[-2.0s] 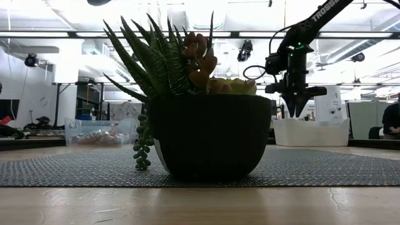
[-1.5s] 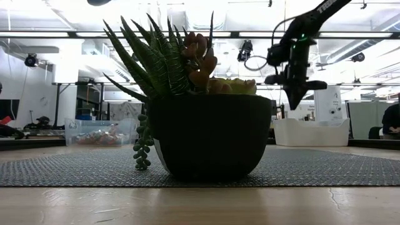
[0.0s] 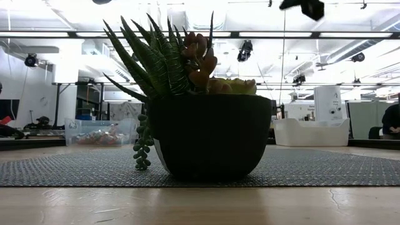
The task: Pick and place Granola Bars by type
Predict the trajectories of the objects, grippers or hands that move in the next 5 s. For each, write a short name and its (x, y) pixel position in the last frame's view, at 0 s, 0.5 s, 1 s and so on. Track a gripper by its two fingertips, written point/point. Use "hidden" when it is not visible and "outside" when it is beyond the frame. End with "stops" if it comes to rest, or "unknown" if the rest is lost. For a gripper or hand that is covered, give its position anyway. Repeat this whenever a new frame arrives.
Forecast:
robot's right gripper: (280, 10)/(280, 10) outside outside (208, 11)/(209, 11) (202, 37)/(213, 47) (194, 59)/(217, 72) (204, 102)/(229, 106) (205, 124)/(231, 125) (203, 139)/(229, 139) (201, 145)/(227, 144) (207, 151)/(232, 151)

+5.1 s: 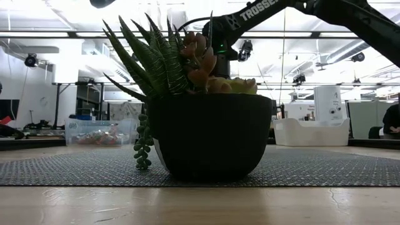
robot's right gripper: (208, 151)/(232, 151) (212, 149)/(223, 149) (216, 147)/(221, 147) (210, 122)/(215, 123) (207, 64)/(210, 66) (211, 41)/(214, 44) (207, 51)/(209, 53) (206, 83)/(209, 85) (205, 105)/(208, 107) stops

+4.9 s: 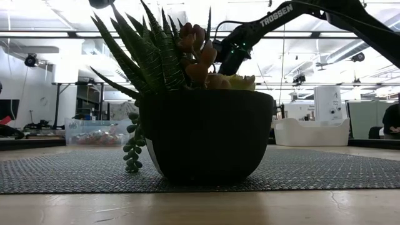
robot's left gripper: outside outside outside outside outside outside outside outside outside outside (104, 17)/(104, 17)
robot's right gripper: (205, 106)/(208, 107) (202, 104)/(211, 109) (202, 104)/(211, 109) (205, 104)/(205, 104) (198, 61)/(198, 61) outside outside outside outside (307, 13)/(306, 13) (316, 29)/(316, 30)

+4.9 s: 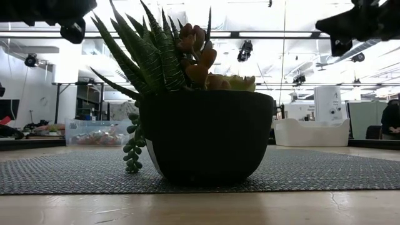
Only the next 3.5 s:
robot's left gripper: (103, 14)/(103, 14) (105, 28)/(105, 28) (105, 39)/(105, 39) (105, 43)/(105, 43) (104, 49)/(104, 49) (101, 59)/(101, 59) (97, 56)/(97, 56) (98, 56)/(98, 56)
robot's right gripper: (316, 26)/(315, 26) (314, 36)/(314, 36) (313, 37)/(313, 38) (313, 40)/(313, 41) (312, 46)/(312, 46) (312, 49)/(312, 49) stops

